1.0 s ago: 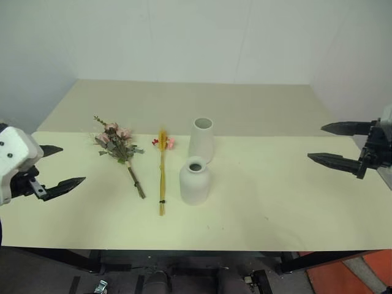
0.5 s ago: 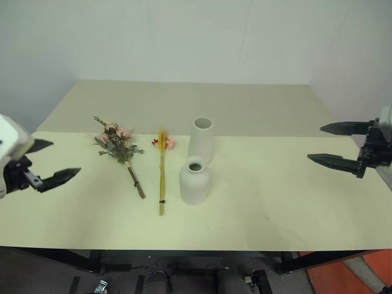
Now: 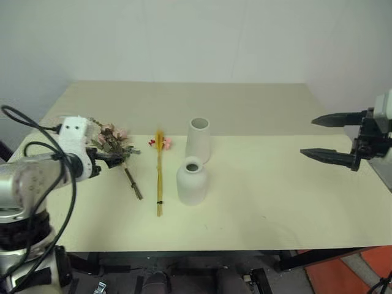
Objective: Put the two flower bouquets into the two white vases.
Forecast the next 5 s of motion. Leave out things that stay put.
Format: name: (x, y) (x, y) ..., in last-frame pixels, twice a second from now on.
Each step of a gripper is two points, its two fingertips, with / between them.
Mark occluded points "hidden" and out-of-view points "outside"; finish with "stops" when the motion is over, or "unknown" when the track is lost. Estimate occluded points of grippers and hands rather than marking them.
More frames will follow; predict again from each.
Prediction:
pink rose bouquet: (120, 149) (120, 149) (120, 149) (127, 93) (135, 37) (162, 29) (191, 36) (200, 48) (203, 54) (223, 84) (227, 91)
left gripper: (110, 149)/(125, 159) (123, 159)/(139, 164) (126, 167)/(138, 164) (140, 115)/(148, 113) (155, 62)/(158, 61) (179, 56)/(182, 55) (201, 69)/(205, 68) (206, 83)/(217, 86) (205, 90)/(228, 101) (207, 98)/(224, 115) (159, 94)/(180, 104)
right gripper: (311, 122)/(300, 151) (292, 115)/(287, 149) (287, 121)/(282, 154) (291, 124)/(283, 155) (296, 126)/(283, 157) (303, 129)/(287, 159) (309, 129)/(292, 159) (311, 129)/(293, 159) (311, 130)/(293, 159) (310, 131)/(292, 159) (315, 133)/(297, 161)

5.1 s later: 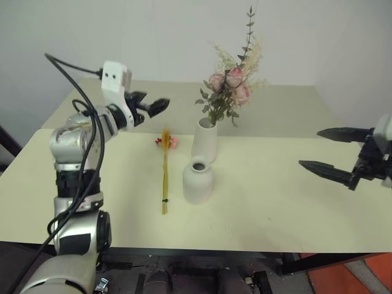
yellow wheat bouquet: (164, 163) (164, 163) (164, 163) (156, 130) (152, 78) (178, 45) (204, 54) (207, 84) (218, 122) stops
left gripper: (147, 93)/(170, 100) (150, 149)/(170, 155) (159, 167)/(170, 171) (155, 144)/(160, 146) (154, 102)/(157, 103) (184, 78)/(187, 79) (204, 94)/(209, 97) (202, 118)/(206, 122) (196, 128)/(200, 139) (136, 128)/(145, 146) (77, 128)/(90, 154)
right gripper: (316, 134)/(298, 161) (330, 138)/(311, 166) (338, 146)/(317, 174) (343, 146)/(321, 173) (343, 146)/(323, 173) (340, 155)/(326, 187) (339, 156)/(324, 187) (342, 153)/(326, 184) (345, 150)/(328, 181) (350, 147)/(334, 176) (355, 144)/(339, 171)

